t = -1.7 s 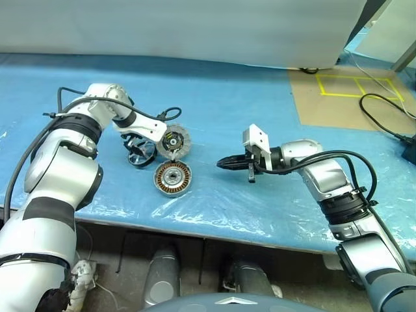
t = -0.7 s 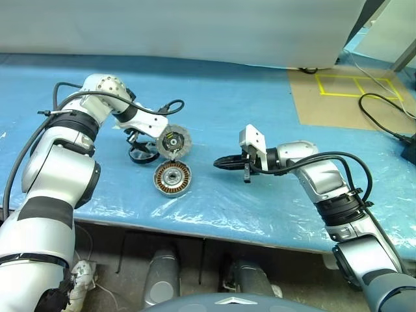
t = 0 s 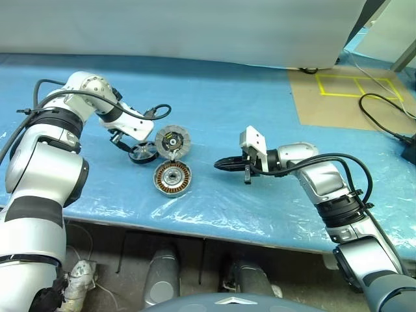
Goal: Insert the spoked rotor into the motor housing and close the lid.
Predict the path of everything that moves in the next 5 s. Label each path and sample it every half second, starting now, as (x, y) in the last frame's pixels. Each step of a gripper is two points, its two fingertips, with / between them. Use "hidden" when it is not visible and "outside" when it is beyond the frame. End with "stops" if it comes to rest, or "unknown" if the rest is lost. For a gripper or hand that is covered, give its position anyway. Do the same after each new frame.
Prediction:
spoked rotor: (143, 152) (143, 153) (142, 154) (143, 155) (143, 154) (141, 153) (149, 155) (155, 161) (161, 168) (165, 172) (167, 173)
left gripper: (134, 152)/(140, 148) (136, 156)/(142, 152) (138, 160)/(144, 156) (139, 160)/(149, 152) (140, 158)/(151, 146) (137, 157)/(147, 145) (143, 160)/(149, 146) (149, 167)/(154, 153) (155, 174)/(159, 160) (159, 178)/(162, 163) (161, 179)/(164, 164)
right gripper: (214, 166)/(214, 164) (214, 166)/(214, 164) (214, 165)/(214, 163) (215, 166)/(215, 164) (215, 164)/(215, 162) (215, 158)/(215, 156) (216, 154)/(216, 152) (216, 155)/(216, 154) (217, 157)/(217, 155) stops

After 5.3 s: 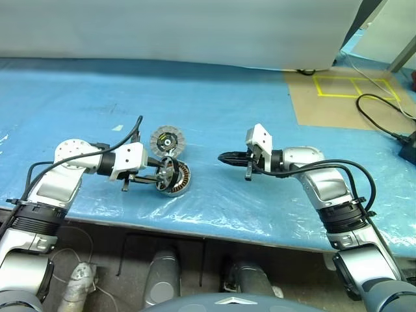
round silver motor lid: (167, 142) (154, 144) (155, 143) (160, 141) (164, 140) (161, 140) stops
left gripper: (161, 180)/(164, 165) (158, 182)/(161, 168) (159, 182)/(162, 165) (163, 180)/(166, 159) (164, 172)/(166, 143) (155, 160)/(145, 138) (152, 167)/(137, 151) (152, 167)/(137, 151) (158, 163)/(144, 146) stops
right gripper: (218, 159)/(218, 157) (217, 159)/(217, 157) (217, 160)/(217, 158) (216, 160)/(216, 158) (214, 161)/(214, 159) (193, 154)/(193, 152) (169, 164)/(169, 162) (161, 173)/(161, 170) (164, 165)/(164, 162) (169, 168)/(169, 166) (172, 153)/(172, 151)

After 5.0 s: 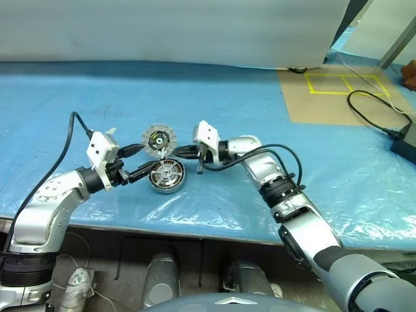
spoked rotor: (167, 174) (165, 174) (163, 174) (165, 175) (170, 178) (175, 181) (173, 181) (168, 181) stops
round motor housing: (167, 175) (165, 176) (163, 177) (165, 177) (170, 181) (175, 184) (172, 184) (168, 183) stops
round silver motor lid: (159, 140) (157, 141) (154, 141) (156, 141) (162, 144) (167, 147) (169, 146) (167, 144) stops
left gripper: (160, 161)/(145, 145) (159, 166)/(144, 149) (157, 170)/(143, 153) (158, 171)/(144, 154) (161, 171)/(147, 154) (165, 170)/(150, 153) (166, 171)/(151, 155) (166, 172)/(151, 157) (157, 167)/(143, 150) (153, 160)/(139, 142) (153, 163)/(140, 145)
right gripper: (172, 153)/(172, 151) (173, 163)/(173, 161) (174, 173)/(173, 171) (175, 177)/(174, 175) (183, 182)/(181, 180) (190, 187)/(188, 184) (187, 190)/(185, 188) (183, 196)/(181, 194) (189, 138)/(188, 136) (185, 114)/(185, 112) (171, 135)/(171, 132)

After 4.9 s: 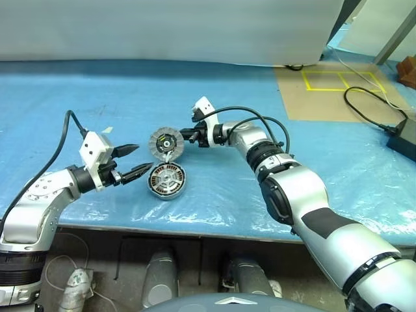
round silver motor lid: (166, 144) (161, 148) (161, 163) (166, 176) (167, 179) stops
left gripper: (153, 163)/(140, 146) (153, 162)/(140, 144) (141, 156)/(127, 138) (145, 155)/(131, 138) (151, 155)/(136, 138) (155, 161)/(141, 144) (148, 163)/(134, 147) (142, 161)/(126, 147) (145, 160)/(129, 145) (158, 183)/(146, 165) (164, 188)/(156, 171)
right gripper: (174, 135)/(174, 133) (161, 133)/(161, 131) (163, 157)/(163, 155) (173, 178)/(172, 175) (176, 179)/(176, 177) (176, 171)/(177, 161) (168, 176)/(170, 159) (160, 184)/(162, 164) (160, 187)/(161, 167) stops

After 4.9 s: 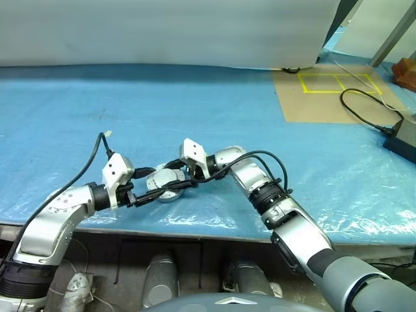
round motor housing: (166, 183) (166, 183) (169, 183) (172, 182) (173, 182) (174, 181) (174, 181) (172, 177) (170, 174) (168, 172) (172, 157)
round silver motor lid: (166, 181) (166, 181) (169, 180) (172, 179) (173, 179) (174, 178) (174, 177) (172, 175) (170, 172) (168, 170) (172, 153)
left gripper: (166, 190)/(156, 170) (157, 179)/(155, 175) (159, 181)/(157, 178) (161, 183)/(159, 181) (162, 183)/(160, 180) (163, 182)/(161, 179) (164, 181)/(162, 179) (163, 181)/(161, 178) (162, 180)/(160, 177) (159, 168)/(157, 165) (140, 142)/(138, 140)
right gripper: (161, 187)/(162, 168) (162, 187)/(163, 168) (164, 187)/(166, 165) (166, 187)/(169, 163) (175, 184)/(178, 168) (181, 184)/(183, 177) (187, 184)/(189, 186) (179, 176)/(182, 180) (177, 170)/(180, 175) (178, 168)/(181, 172) (184, 152)/(187, 159)

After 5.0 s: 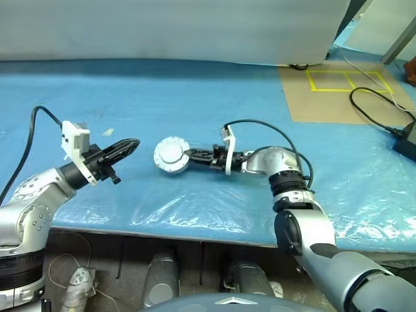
round motor housing: (172, 157) (169, 132) (166, 115) (164, 110) (163, 110) (163, 111) (166, 110) (166, 113) (165, 111) (129, 124) (102, 136)
round silver motor lid: (172, 153) (169, 129) (166, 111) (163, 106) (162, 106) (163, 107) (166, 106) (166, 110) (164, 109) (128, 122) (102, 134)
left gripper: (140, 142)/(138, 140) (137, 137)/(137, 131) (141, 131)/(142, 123) (153, 124)/(156, 113) (163, 117)/(166, 100) (170, 113)/(173, 95) (173, 112)/(176, 94) (173, 115)/(176, 98) (172, 114)/(174, 97) (136, 126)/(138, 111) (110, 137)/(112, 125)
right gripper: (184, 152)/(187, 159) (183, 129)/(185, 137) (181, 112)/(184, 121) (179, 107)/(182, 117) (178, 107)/(182, 117) (179, 108)/(183, 118) (182, 108)/(185, 118) (179, 106)/(183, 119) (185, 101)/(188, 117) (185, 109)/(188, 123) (184, 116)/(188, 129)

